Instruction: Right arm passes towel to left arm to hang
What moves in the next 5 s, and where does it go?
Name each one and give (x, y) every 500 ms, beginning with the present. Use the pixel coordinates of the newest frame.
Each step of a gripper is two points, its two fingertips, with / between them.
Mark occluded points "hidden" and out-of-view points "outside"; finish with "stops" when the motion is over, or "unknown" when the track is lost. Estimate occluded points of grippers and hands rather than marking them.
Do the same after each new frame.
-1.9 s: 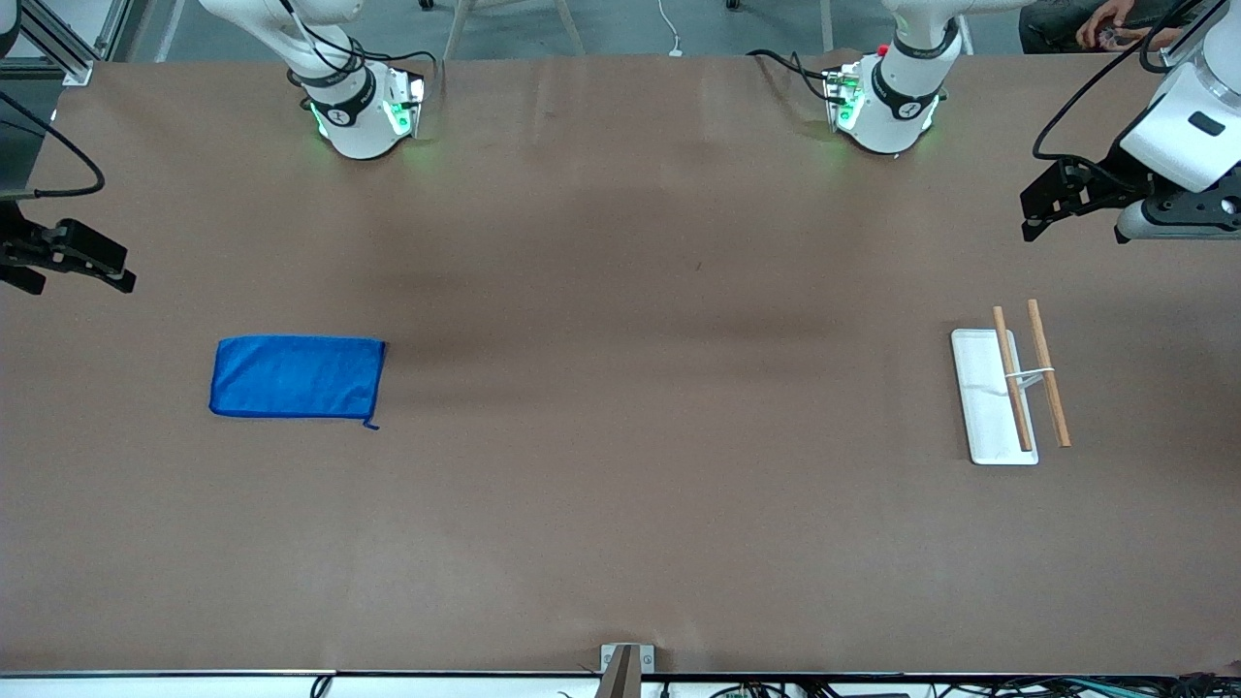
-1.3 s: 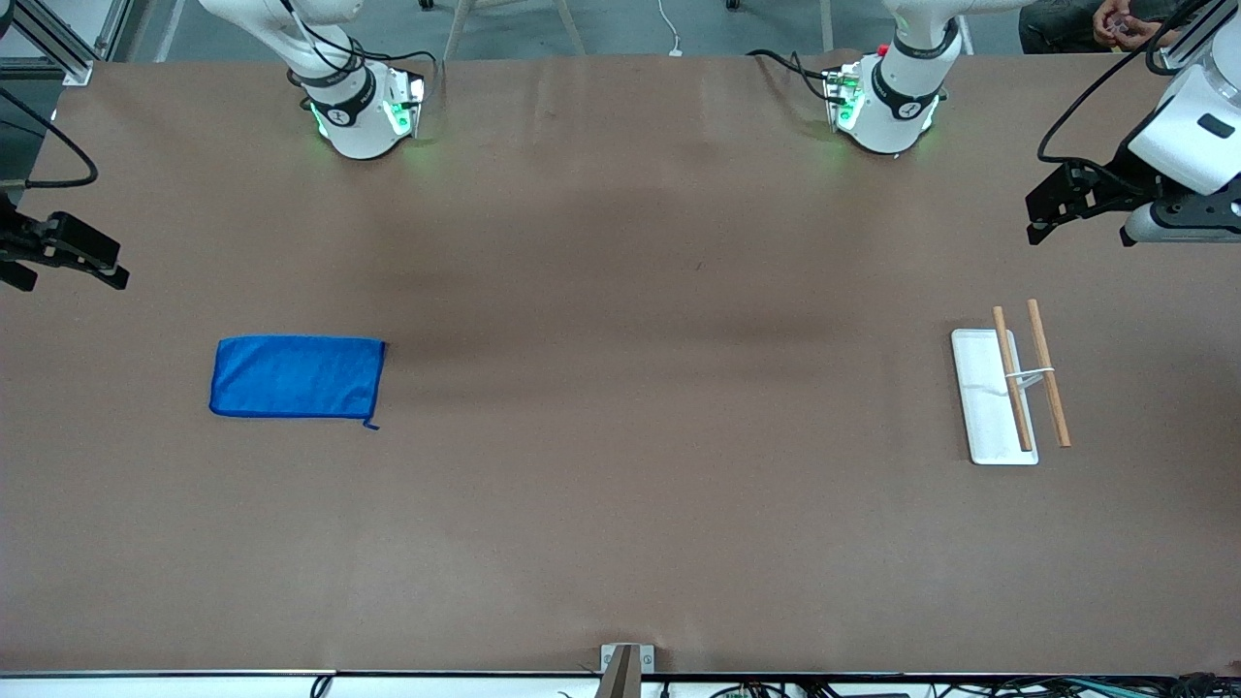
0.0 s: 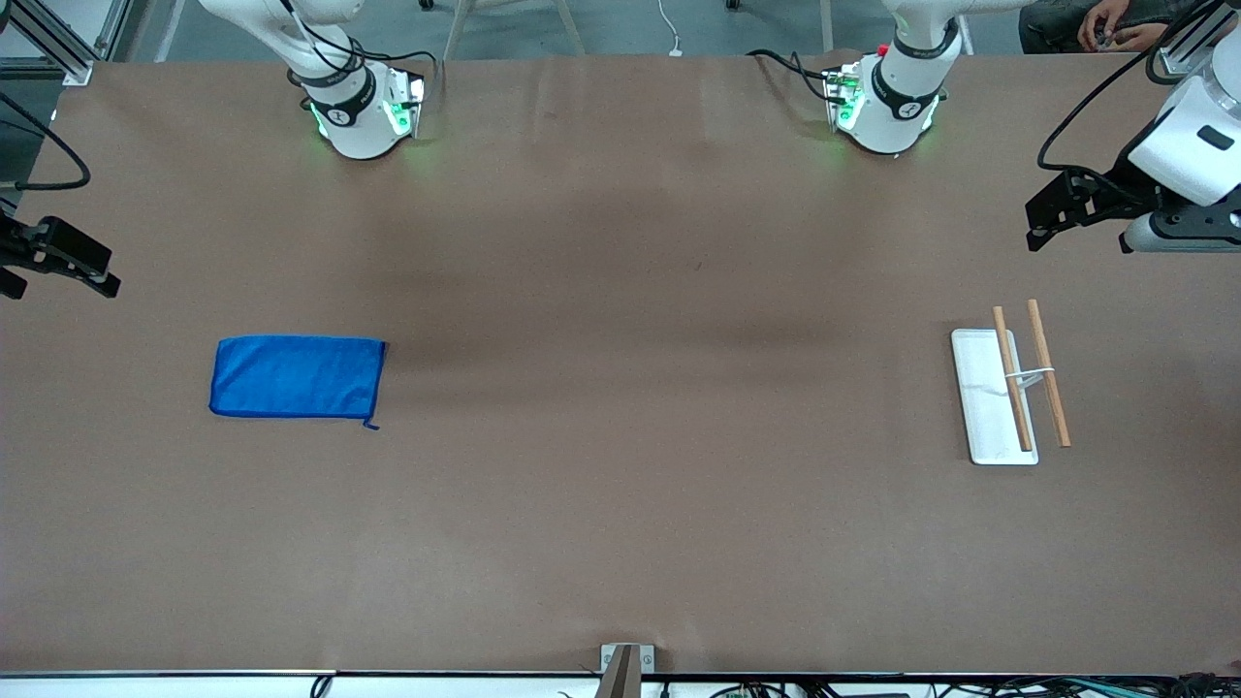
robot's right gripper: (26, 291)/(113, 289) (23, 294)/(107, 295) (38, 311)/(115, 315) (131, 372)/(192, 377) (173, 398)/(225, 403) (212, 380)/(259, 386) (217, 378)/(260, 383) (224, 377)/(262, 382) (242, 380)/(248, 381) (239, 380)/(243, 380) (256, 369)/(260, 369)

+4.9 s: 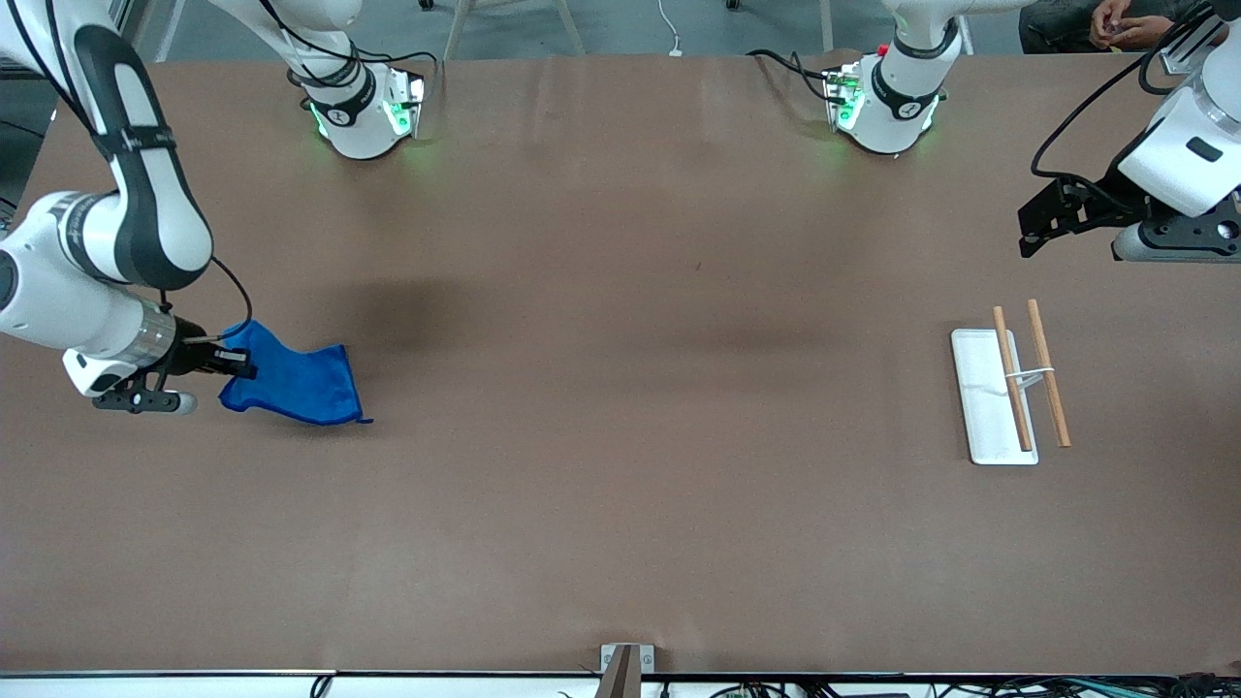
blue towel: (293, 378) (366, 357) (488, 305) (615, 253) (721, 203) (745, 157) (755, 137) (764, 117) (776, 101) (793, 90) (796, 86)
robot's left gripper: (1025, 252)/(1109, 255) (996, 253)/(1074, 261) (952, 254)/(1020, 269) (856, 277)/(908, 299) (825, 261)/(877, 288) (789, 276)/(841, 310) (779, 279)/(815, 313) (782, 211)/(789, 246) (790, 199)/(773, 229) (808, 178)/(774, 201) (806, 151)/(773, 173)
robot's right gripper: (249, 371)/(252, 372) (338, 348)/(342, 349) (465, 285)/(468, 285) (624, 226)/(627, 225) (725, 180)/(727, 179) (750, 128)/(752, 126) (764, 92)/(766, 90) (765, 90)/(767, 88) (784, 65)/(787, 62) (805, 39)/(808, 35) (807, 38)/(810, 35)

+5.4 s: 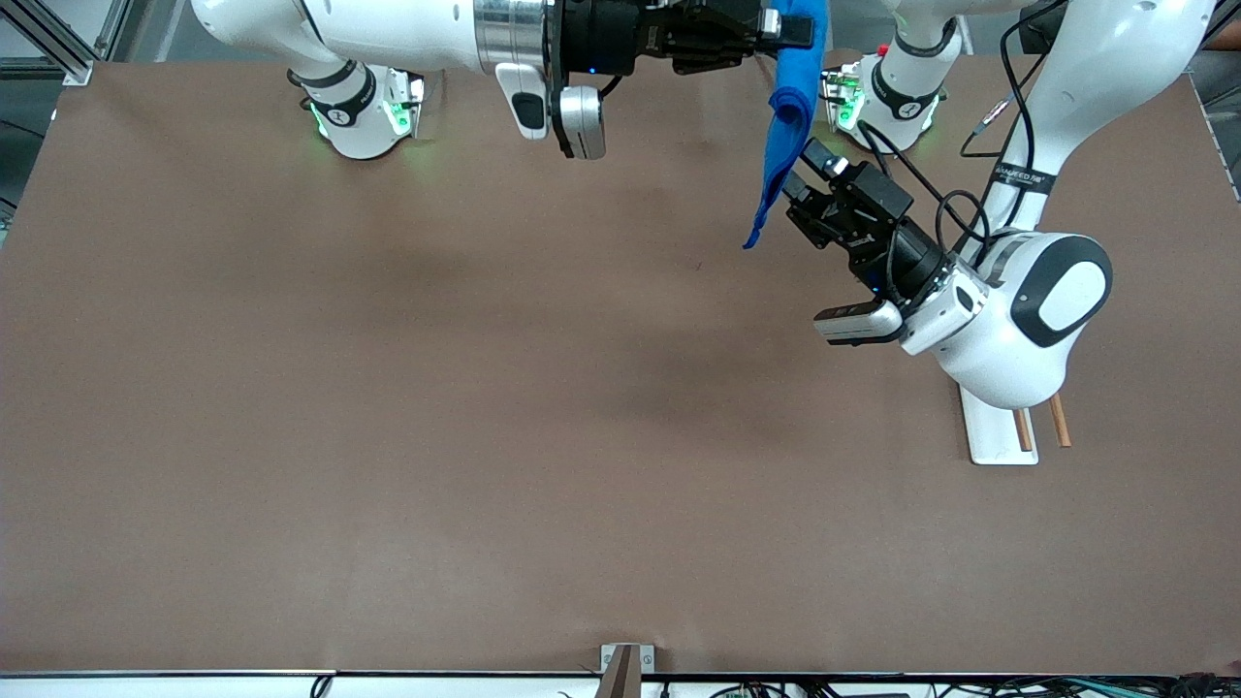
blue towel: (795, 85) (797, 127) (799, 168) (801, 210) (818, 269) (852, 322) (899, 344) (928, 353) (980, 355) (1005, 351) (1026, 346)
robot's left gripper: (805, 145)/(775, 164) (787, 153)/(786, 154) (817, 167)/(816, 168) (882, 195)/(881, 195) (887, 249)/(887, 249) (894, 300)/(895, 300) (922, 320)/(923, 320) (968, 329)/(970, 328) (1017, 333)/(1019, 332) (1046, 330)/(1047, 329) (1075, 322)/(1077, 321)
robot's right gripper: (809, 39)/(811, 36) (809, 39)/(811, 36) (801, 49)/(812, 34) (749, 103)/(777, 61) (653, 260)/(683, 250) (548, 354)/(582, 361) (382, 382)/(440, 387) (197, 345)/(267, 350) (43, 269)/(125, 272) outside/(66, 239) (4, 235)/(89, 238)

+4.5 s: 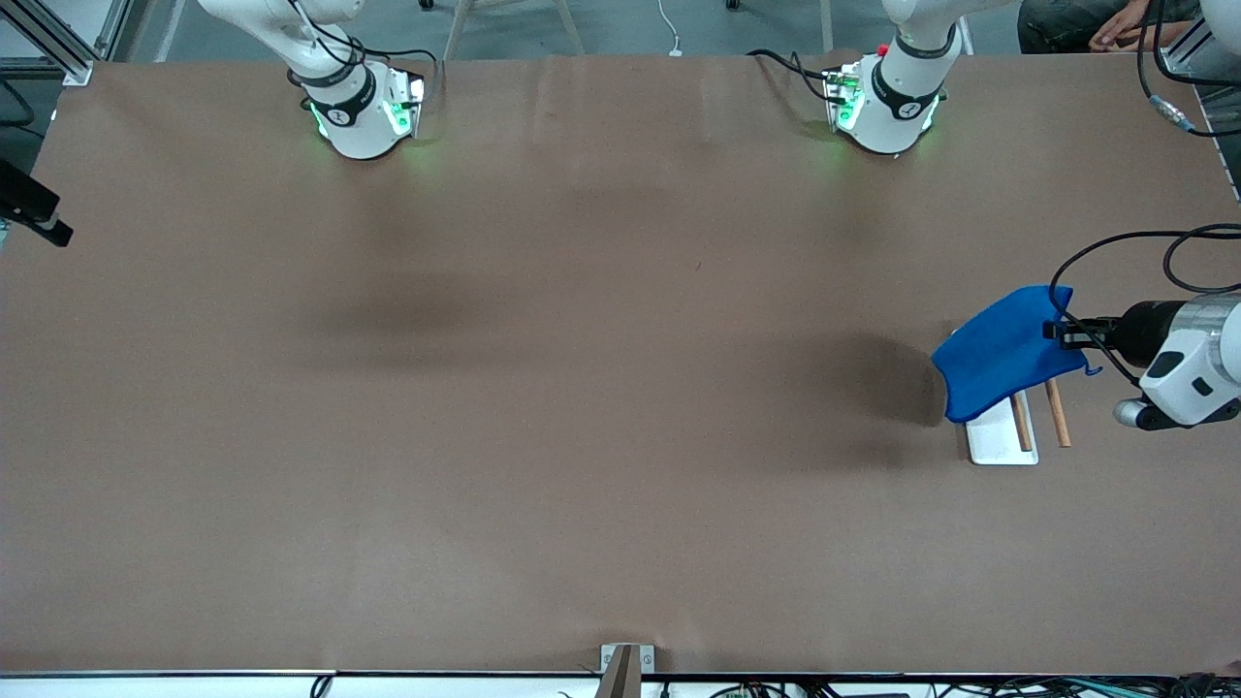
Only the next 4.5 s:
blue towel: (1006, 351) (1027, 345) (1042, 347) (1054, 353) (1056, 358) (1033, 361) (1010, 364) stops
robot's left gripper: (1047, 329)/(1049, 329) (1077, 321)/(1078, 321) (1097, 327)/(1099, 326) (1133, 340)/(1135, 340) (1148, 347)/(1149, 347) (1143, 351)/(1162, 353) (1153, 356)/(1215, 364) (1096, 353)/(1171, 356) (1062, 339)/(1141, 346) (1035, 292)/(1124, 299)
robot's right gripper: outside/(68, 239) (4, 235)/(89, 238) (5, 236)/(90, 239) (2, 238)/(88, 241) (1, 238)/(86, 241) (2, 242)/(87, 245) stops

